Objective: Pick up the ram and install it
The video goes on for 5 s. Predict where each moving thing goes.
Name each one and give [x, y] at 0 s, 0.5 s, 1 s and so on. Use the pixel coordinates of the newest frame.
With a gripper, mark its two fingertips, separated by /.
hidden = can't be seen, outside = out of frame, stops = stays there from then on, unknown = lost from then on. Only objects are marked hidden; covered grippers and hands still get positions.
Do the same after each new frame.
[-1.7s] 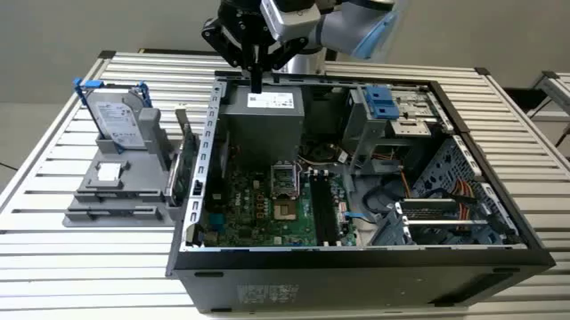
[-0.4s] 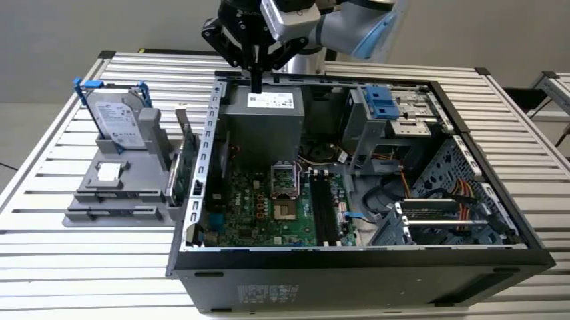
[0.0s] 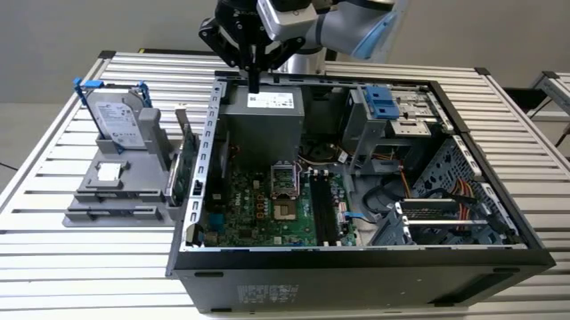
gripper: [251, 92]/[256, 92] [247, 92]/[252, 92] [242, 92]/[247, 92] [236, 92]/[241, 92] [230, 92]/[235, 92] [224, 92]/[229, 92] [217, 92]/[223, 92] [211, 92]/[216, 92] [205, 92]/[210, 92] [199, 92]/[205, 92] [194, 92]/[199, 92]

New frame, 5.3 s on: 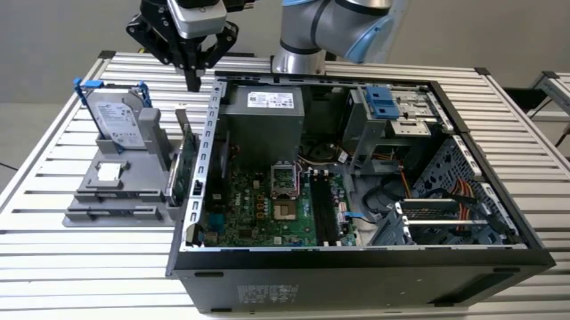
gripper: [191, 92]/[197, 92] [183, 91]/[189, 91] [177, 91]/[183, 91] [173, 91]/[178, 91] [168, 91]/[174, 91] [164, 91]/[169, 91] [159, 91]/[165, 91] [154, 91]/[159, 91] [148, 90]/[153, 90] [142, 90]/[147, 90] [137, 90]/[142, 90]

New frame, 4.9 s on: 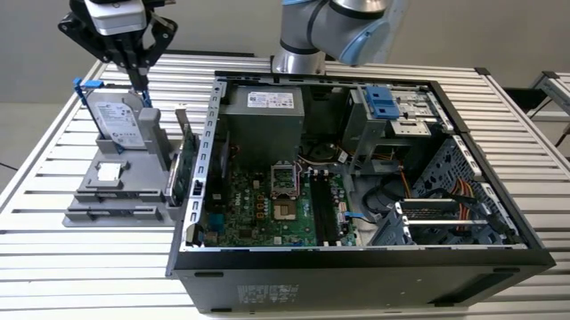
gripper: [138, 90]/[143, 90] [132, 90]/[137, 90] [125, 89]/[131, 89] [120, 89]/[125, 89] [113, 89]/[118, 89] [107, 89]/[112, 89] [101, 89]/[106, 89] [97, 89]/[102, 88] [93, 89]/[98, 88] [88, 89]/[93, 88] [86, 90]/[91, 89]

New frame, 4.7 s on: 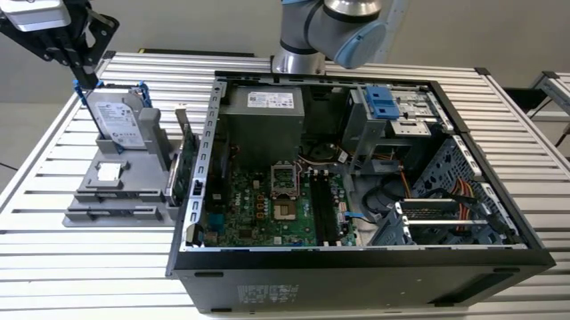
gripper: [86, 89]/[92, 88] [85, 90]/[91, 89] [84, 91]/[90, 90] [83, 92]/[89, 91] [82, 93]/[87, 92] [80, 95]/[86, 94] [79, 98]/[84, 97] [77, 100]/[82, 100] [76, 104]/[81, 103] [74, 107]/[79, 106] [72, 109]/[77, 108]

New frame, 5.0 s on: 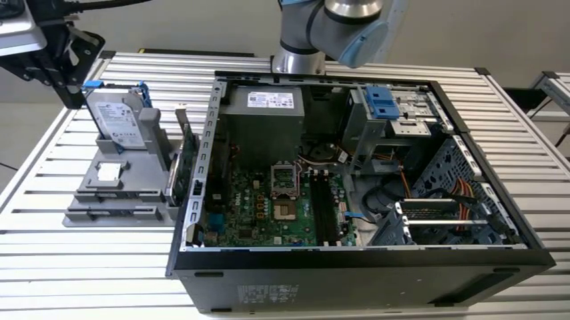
gripper: [72, 109]/[77, 108] [70, 113]/[75, 112] [67, 117]/[73, 116] [65, 121]/[70, 120] [61, 125]/[67, 124] [59, 129]/[64, 129] stops

